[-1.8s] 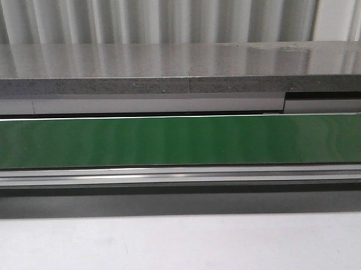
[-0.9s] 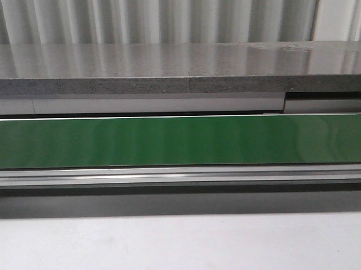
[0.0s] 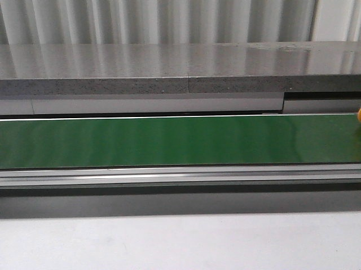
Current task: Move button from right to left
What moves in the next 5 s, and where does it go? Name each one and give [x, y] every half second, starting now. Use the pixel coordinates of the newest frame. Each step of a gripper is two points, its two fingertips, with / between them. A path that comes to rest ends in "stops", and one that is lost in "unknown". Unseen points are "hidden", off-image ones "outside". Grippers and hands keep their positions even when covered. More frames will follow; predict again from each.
yellow and blue push button: [360, 116] [355, 120] [345, 125] [329, 126] [308, 127] [288, 127] [267, 127] [246, 128] [226, 128] [206, 128] [185, 129]
robot's left gripper: outside outside outside outside outside outside outside outside outside outside [48, 123]/[92, 116]

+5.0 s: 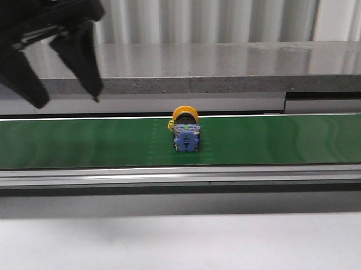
yellow and blue push button: [185, 129] [164, 129] [154, 129] [146, 122] [130, 94] [62, 84] [1, 77] hidden hidden hidden hidden
robot's left gripper: [48, 123]/[92, 116] [136, 138]/[176, 128] [138, 158]/[174, 152] [141, 157]/[164, 154] [126, 111]/[149, 107] [43, 107]/[66, 105] outside outside outside outside outside

